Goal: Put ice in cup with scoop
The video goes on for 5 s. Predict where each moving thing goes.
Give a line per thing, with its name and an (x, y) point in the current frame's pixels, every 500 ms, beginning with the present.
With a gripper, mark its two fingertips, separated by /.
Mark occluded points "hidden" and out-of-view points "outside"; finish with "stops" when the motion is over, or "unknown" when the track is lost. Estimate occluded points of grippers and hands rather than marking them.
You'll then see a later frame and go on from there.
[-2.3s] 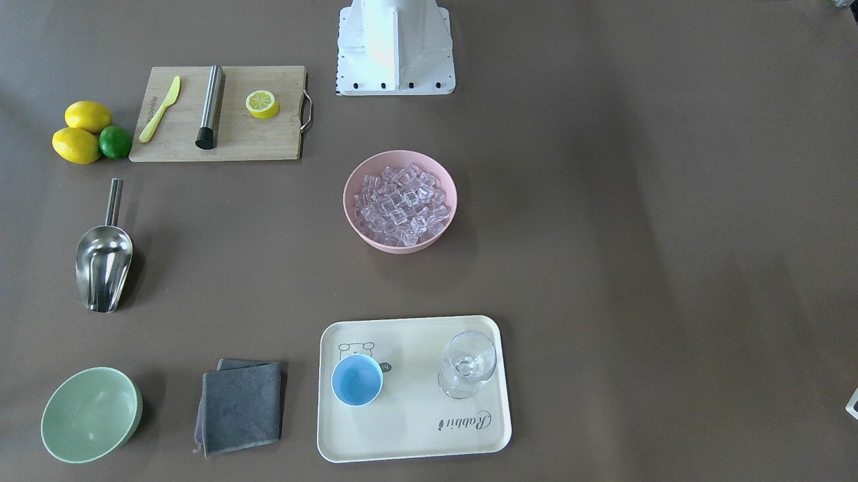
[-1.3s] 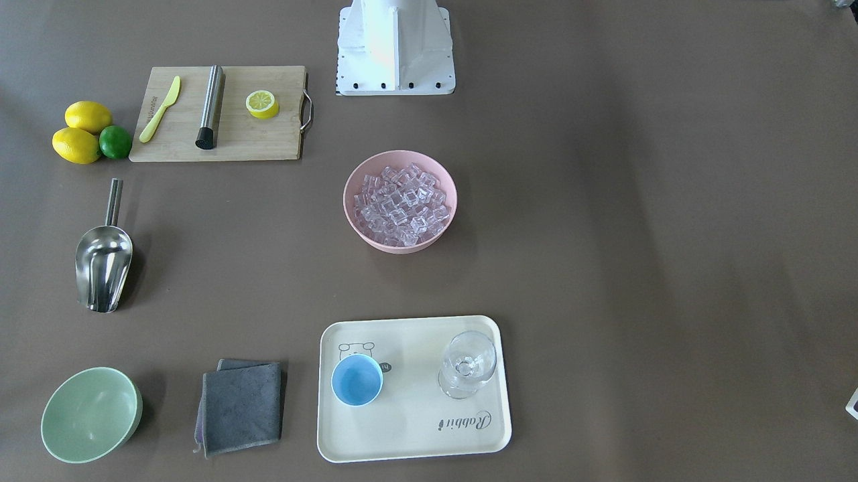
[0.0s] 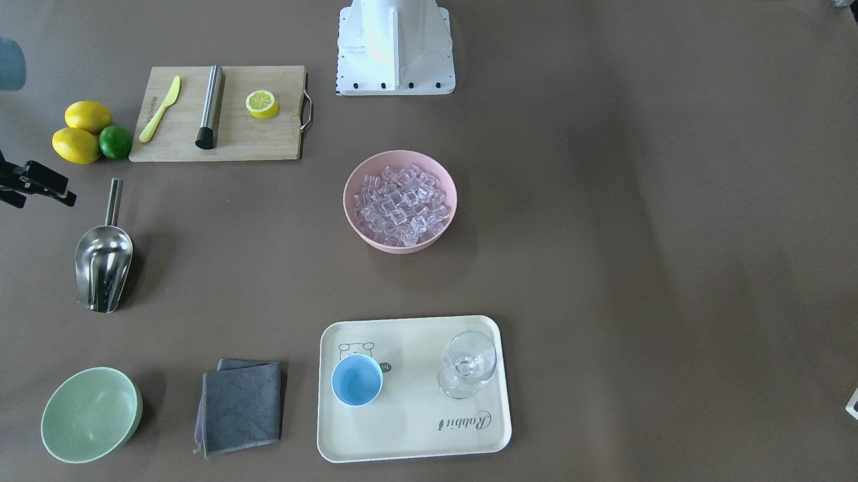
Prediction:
metal scoop: (105, 257) (105, 257) (105, 256) (105, 255) (105, 253) (105, 245) (120, 232) (143, 218) (156, 199) (157, 177) (172, 172)
robot's left gripper: outside outside outside outside/(837, 157) (772, 202)/(731, 178) (661, 188)/(629, 153) (579, 178)/(562, 136) (540, 181)/(527, 138) (500, 191)/(493, 149) (482, 208)/(479, 168) (471, 225)/(469, 186)
robot's right gripper: (69, 202)/(21, 205) (115, 197)/(69, 199) (133, 197)/(87, 199) (142, 202)/(106, 203) (133, 202)/(122, 203) (138, 187)/(127, 187) (140, 179)/(128, 181) (133, 182)/(122, 189) (120, 170)/(112, 179) (85, 156)/(83, 167) (74, 183)/(75, 195)

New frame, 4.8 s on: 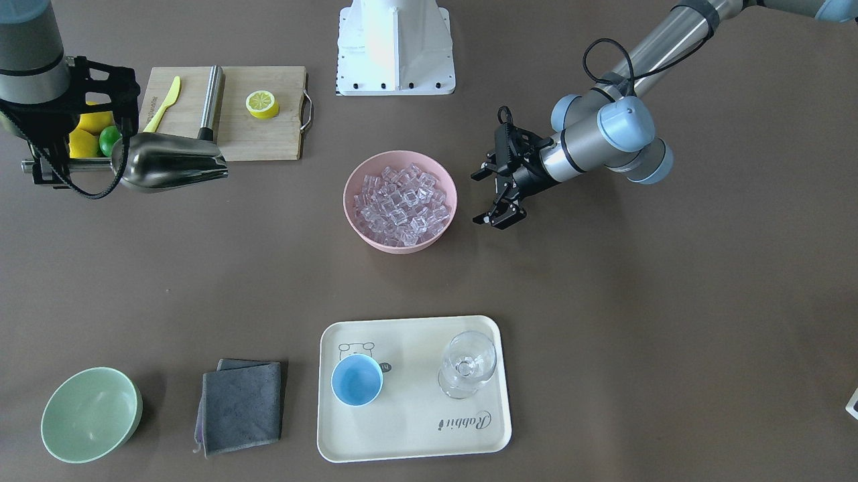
metal scoop: (158, 162) (198, 192) (246, 170) (264, 167) (277, 169) (289, 181) (302, 193) (313, 196) (325, 191) (336, 191) (346, 194)
robot's left gripper: (474, 220)/(472, 182) (464, 232)/(461, 194) (443, 224)/(441, 185) (439, 221)/(437, 182) (444, 227)/(439, 188) (439, 229)/(434, 190) stops
robot's right gripper: (69, 173)/(69, 184) (104, 203)/(106, 216) (160, 183)/(162, 196) (187, 157)/(189, 169) (196, 160)/(197, 172) (217, 169)/(217, 181) (225, 175)/(224, 187) (238, 175)/(237, 187) (254, 165)/(252, 176) (264, 165)/(262, 177) (274, 168)/(272, 179)

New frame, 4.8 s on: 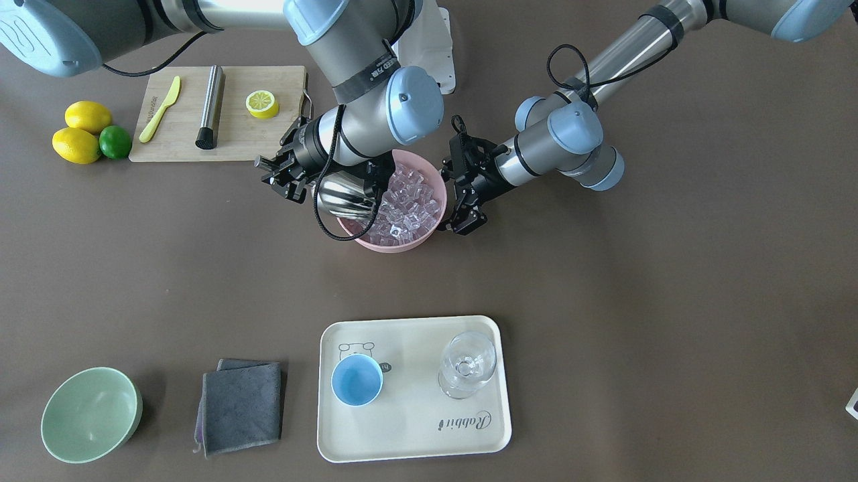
metal scoop: (343, 194) (352, 195) (361, 195) (370, 195) (367, 195) (364, 195) (362, 195) (363, 193) (364, 191) (368, 190) (372, 191)
robot's right gripper: (270, 168)/(268, 179) (284, 169)/(282, 180) (294, 169)/(293, 180) (305, 173)/(303, 184) (309, 177)/(307, 187) (308, 178)/(306, 188) (303, 175)/(300, 184) (296, 168)/(293, 178) (303, 170)/(299, 179) (309, 169)/(305, 178) (316, 170)/(311, 178)

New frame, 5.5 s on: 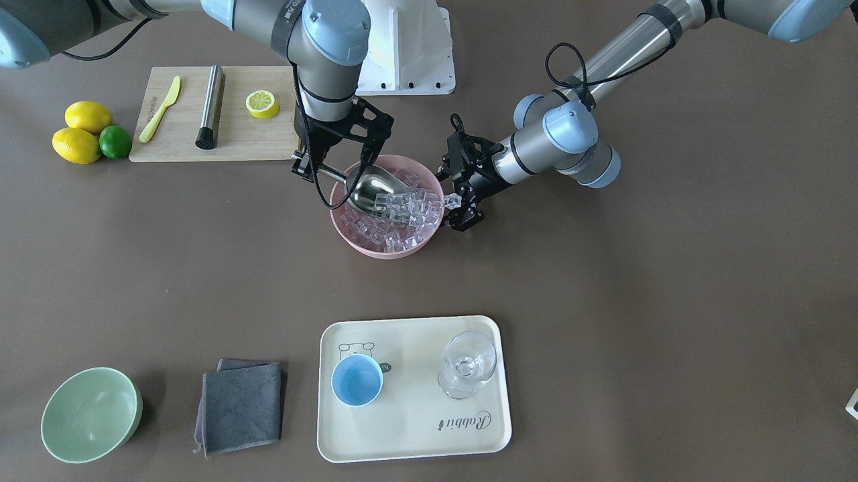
metal scoop: (377, 191) (378, 189) (375, 187) (373, 187) (371, 192) (356, 207) (336, 225) (259, 283) (263, 324) (269, 333) (281, 324)
robot's left gripper: (436, 224)/(431, 185) (436, 224)/(431, 185) (435, 224)/(431, 185) (434, 225)/(429, 186) (434, 225)/(429, 186) (434, 225)/(429, 187) (442, 226)/(437, 186) (481, 213)/(469, 172) (549, 205)/(528, 165) (629, 236)/(598, 200) (672, 241)/(636, 209)
robot's right gripper: (310, 165)/(305, 174) (315, 166)/(310, 174) (313, 166)/(308, 174) (316, 169)/(311, 177) (321, 167)/(315, 175) (331, 171)/(323, 178) (278, 205)/(268, 212) (232, 229)/(221, 236) (238, 257)/(226, 263) (251, 254)/(239, 260) (259, 236)/(246, 242)

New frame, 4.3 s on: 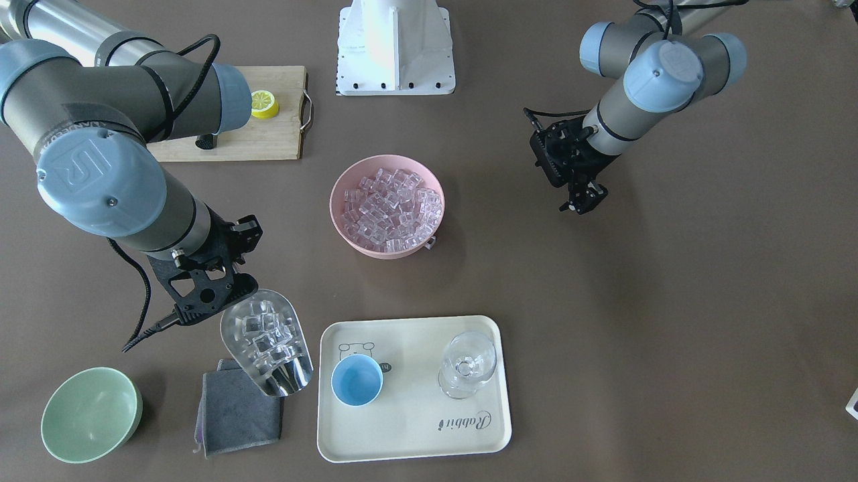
metal scoop: (264, 337) (276, 328) (288, 318) (299, 313) (309, 315) (313, 318) (317, 321) (259, 309) (150, 285) (80, 282) (99, 268)
robot's left gripper: (593, 220)/(568, 182) (661, 241)/(626, 209) (718, 241)/(675, 211) outside/(808, 189) outside outside outside outside outside stops
robot's right gripper: (249, 256)/(236, 262) (254, 244)/(241, 250) (265, 228)/(252, 235) (266, 229)/(254, 236) (272, 234)/(260, 241) (273, 241)/(261, 248) (272, 240)/(260, 248) (216, 236)/(203, 244) (120, 202)/(106, 207) (91, 208)/(76, 210) (122, 203)/(110, 203)

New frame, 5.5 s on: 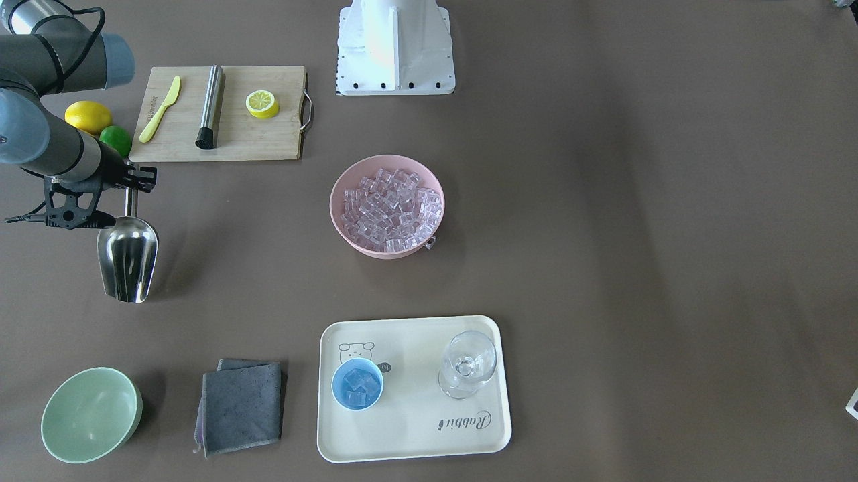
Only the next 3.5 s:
metal scoop: (127, 250) (133, 247) (139, 244) stops
robot's right gripper: (149, 189)/(138, 188) (157, 181)/(146, 181) (165, 180)/(143, 179) (172, 180)/(124, 180) (96, 201)/(42, 198) outside outside outside

